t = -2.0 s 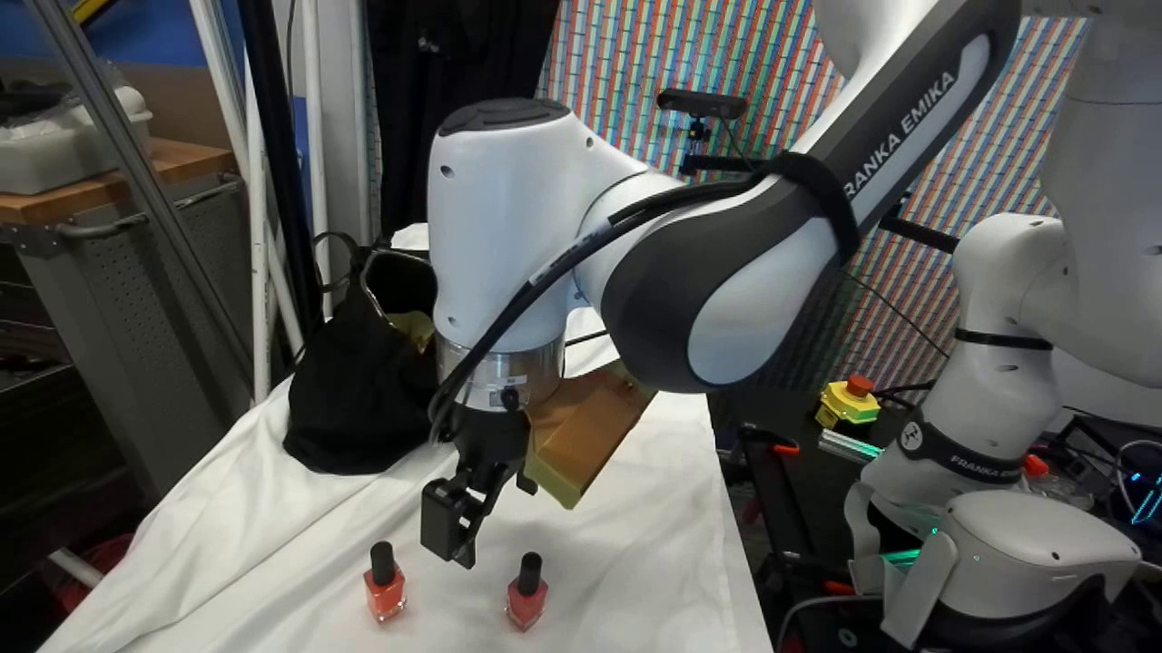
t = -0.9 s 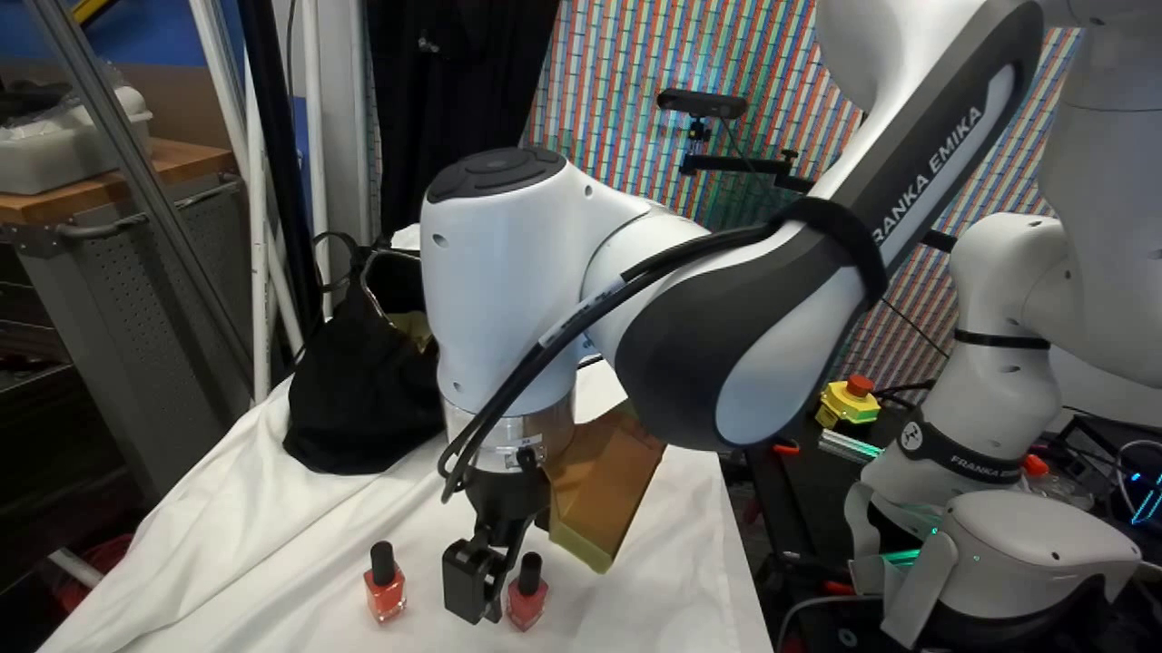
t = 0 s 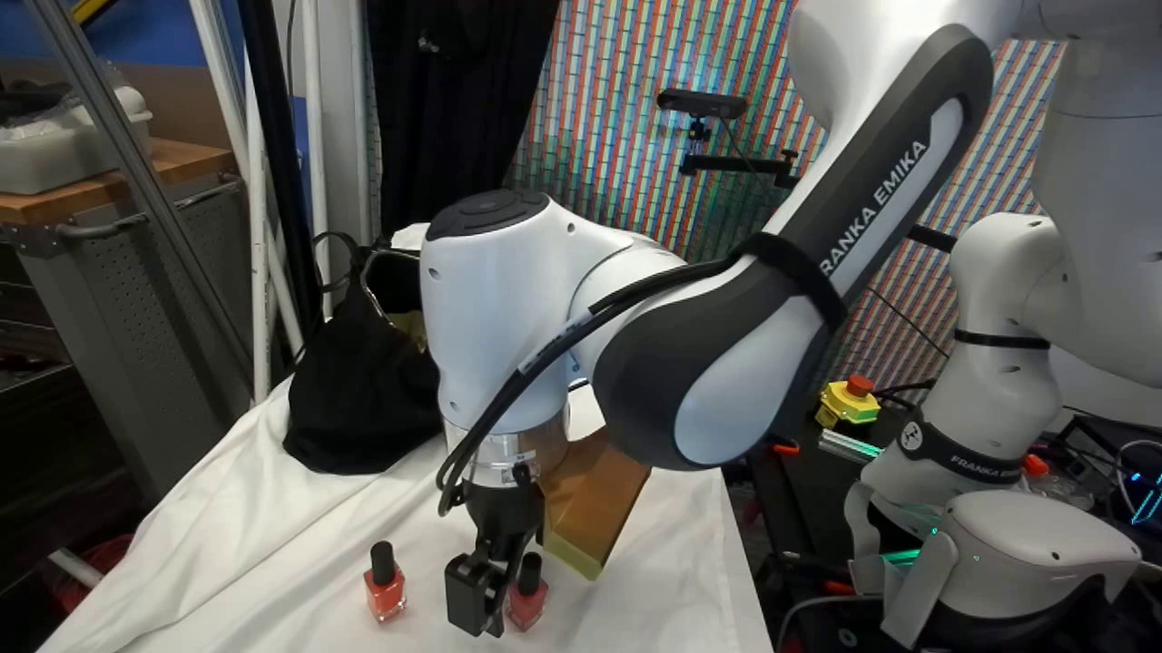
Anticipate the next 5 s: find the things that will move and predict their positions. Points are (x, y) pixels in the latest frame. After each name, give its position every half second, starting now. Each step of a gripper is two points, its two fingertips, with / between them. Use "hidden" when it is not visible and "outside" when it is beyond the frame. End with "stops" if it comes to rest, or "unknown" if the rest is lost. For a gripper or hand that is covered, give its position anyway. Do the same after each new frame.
gripper: (543, 545)/(494, 624) (546, 552)/(498, 631) (545, 557)/(499, 637) (534, 552)/(485, 631) (540, 554)/(491, 636) (546, 545)/(496, 630) (551, 546)/(503, 630) (555, 550)/(508, 635) (557, 559)/(511, 646) (550, 564)/(506, 651) (547, 570)/(506, 649)

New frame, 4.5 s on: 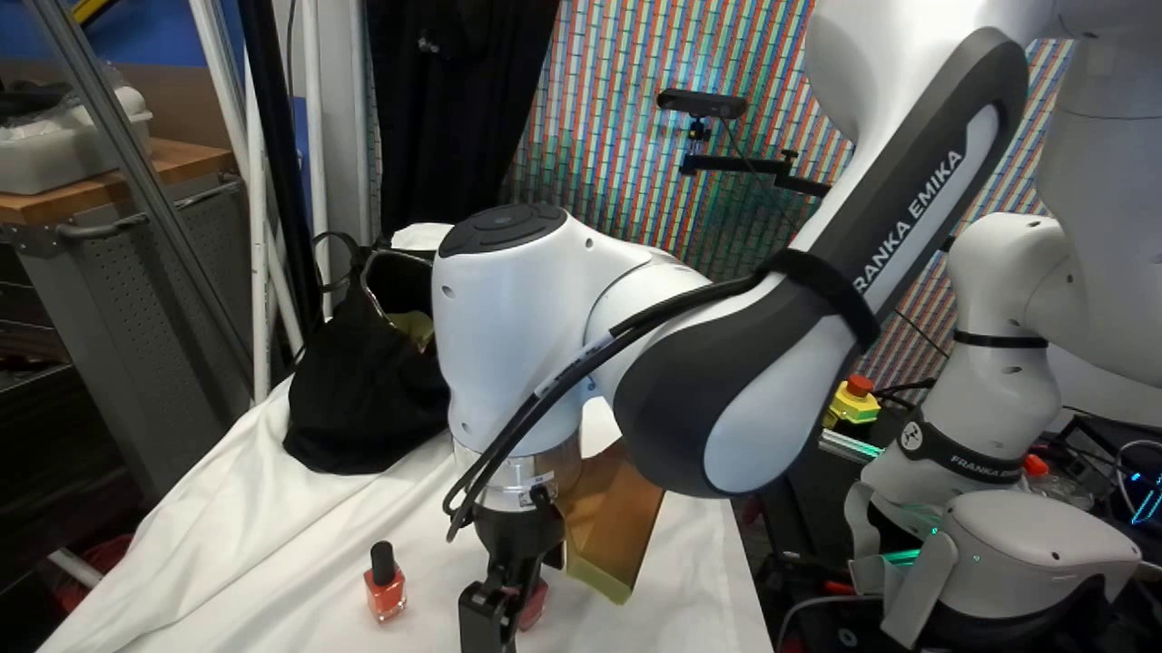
pink nail polish bottle with black cap: (527, 593) (527, 593) (528, 596) (526, 585) (519, 542) (518, 452) (510, 333) (489, 286) (472, 282) (458, 307) (445, 332)
gripper: (549, 564)/(505, 651) (546, 572)/(507, 648) (538, 595)/(519, 632) (535, 586)/(515, 621) (528, 545)/(505, 576) (526, 459)/(503, 482) (518, 337)/(496, 353) (499, 285)/(479, 297) (479, 272)/(455, 287) (489, 258)/(446, 286) (495, 260)/(452, 292)

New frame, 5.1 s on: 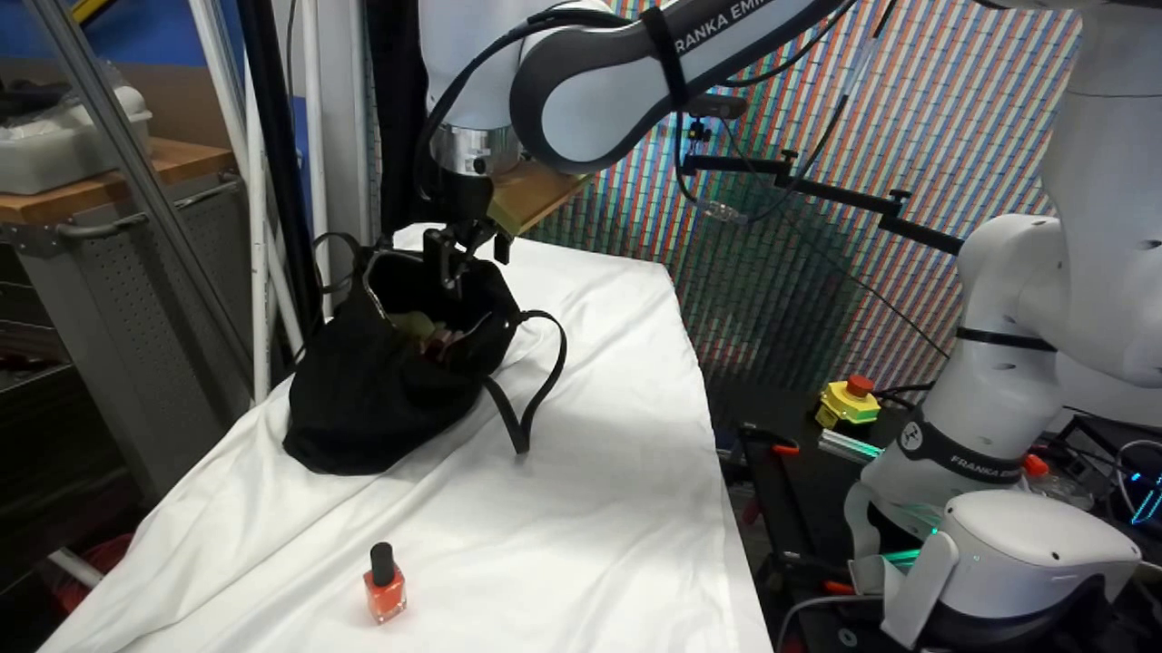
gripper: (499, 260)/(455, 294) (535, 284)/(494, 323) (575, 325)/(535, 368) (600, 379)/(559, 429) (599, 421)/(559, 481) (589, 448)/(564, 516) (585, 491)/(567, 569) (594, 537)/(578, 630) (599, 573)/outside (605, 612)/outside (611, 641)/outside

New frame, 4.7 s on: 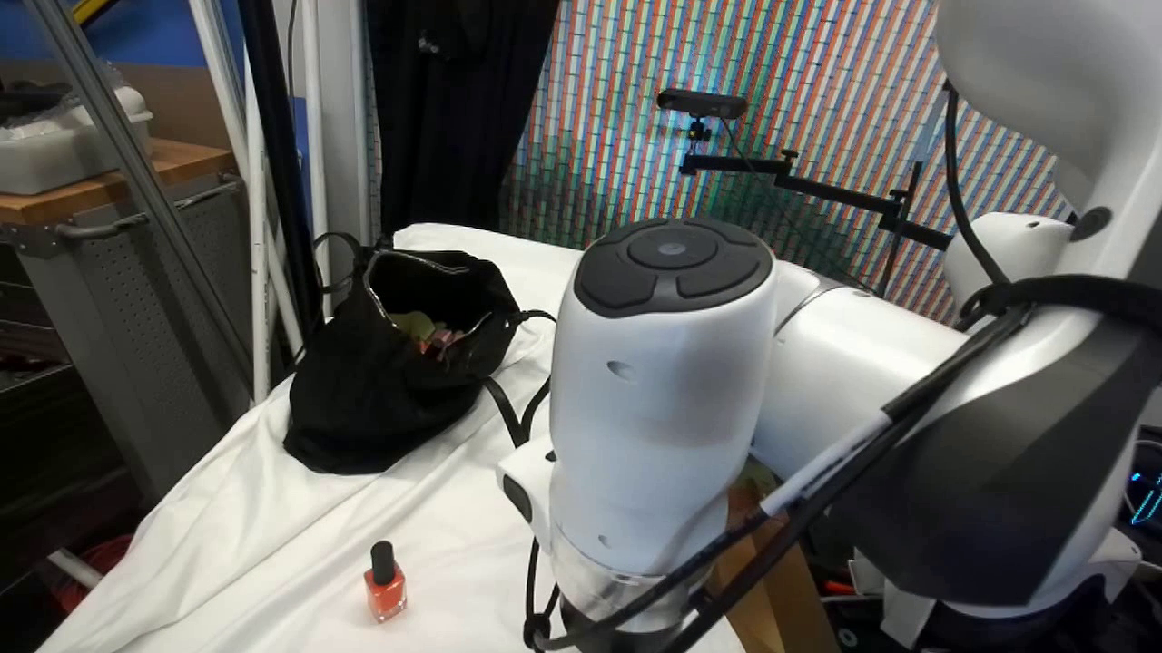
gripper: (606, 629)/outside (615, 646)/outside outside outside outside outside outside outside outside outside outside

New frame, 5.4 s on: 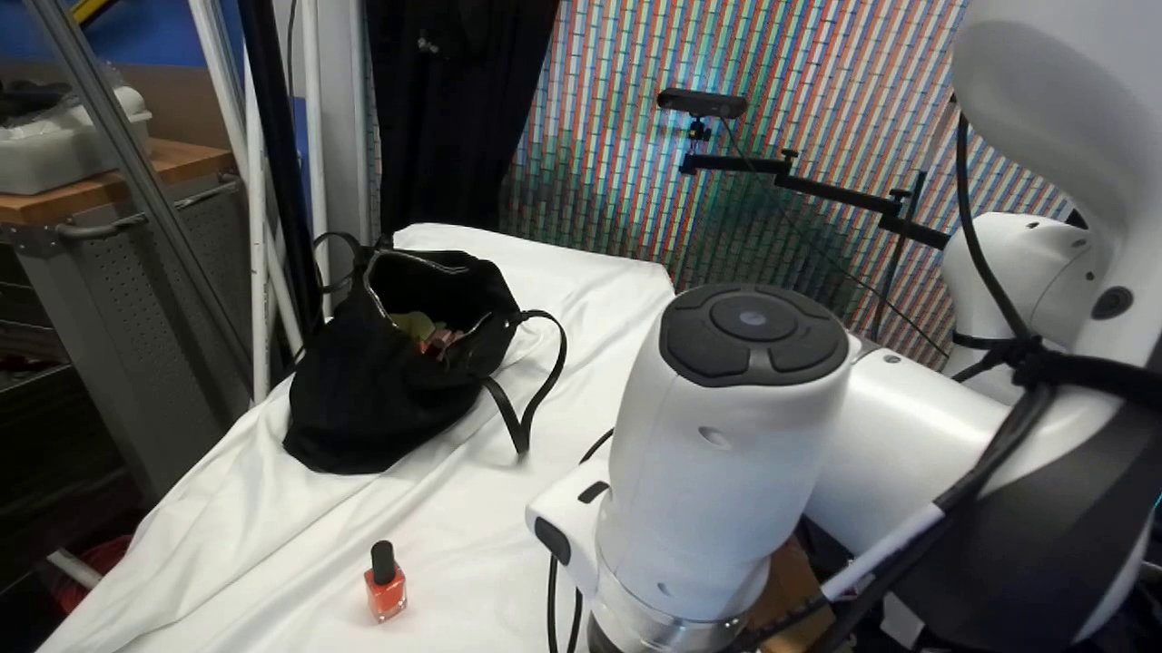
pale mauve nail polish bottle: hidden hidden (521, 526) (478, 381) (455, 356) (432, 332) (412, 310) hidden hidden hidden hidden
gripper: outside (563, 615)/outside (522, 506)/(508, 544) (488, 377)/(468, 401) (472, 303)/(451, 319) (453, 297)/(431, 312) (449, 289)/(402, 321) (453, 292)/(403, 329) (475, 298)/(426, 338) (514, 314)/(467, 359) (546, 359)/(500, 419)

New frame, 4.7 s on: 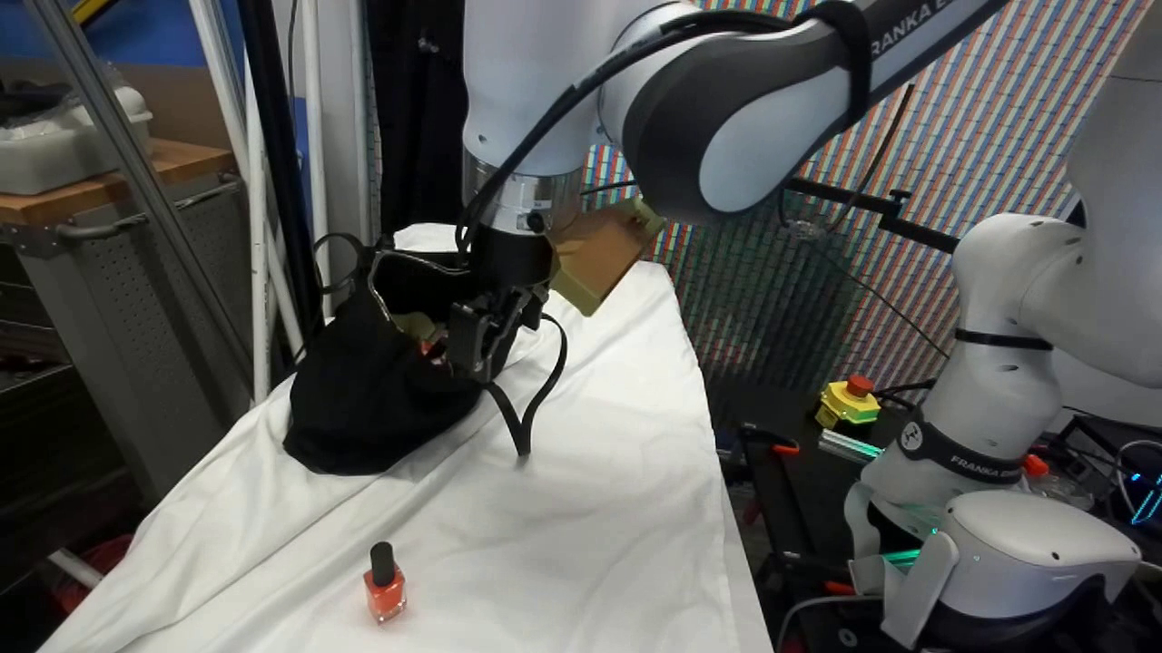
gripper: (526, 326)/(480, 375) (554, 376)/(508, 441) (558, 423)/(516, 503) (514, 468)/(461, 557) (453, 507)/(376, 605) (421, 532)/(332, 628) (417, 531)/(332, 613) (426, 543)/(341, 623) (437, 550)/(354, 628) (445, 559)/(367, 635) (445, 566)/(369, 643)

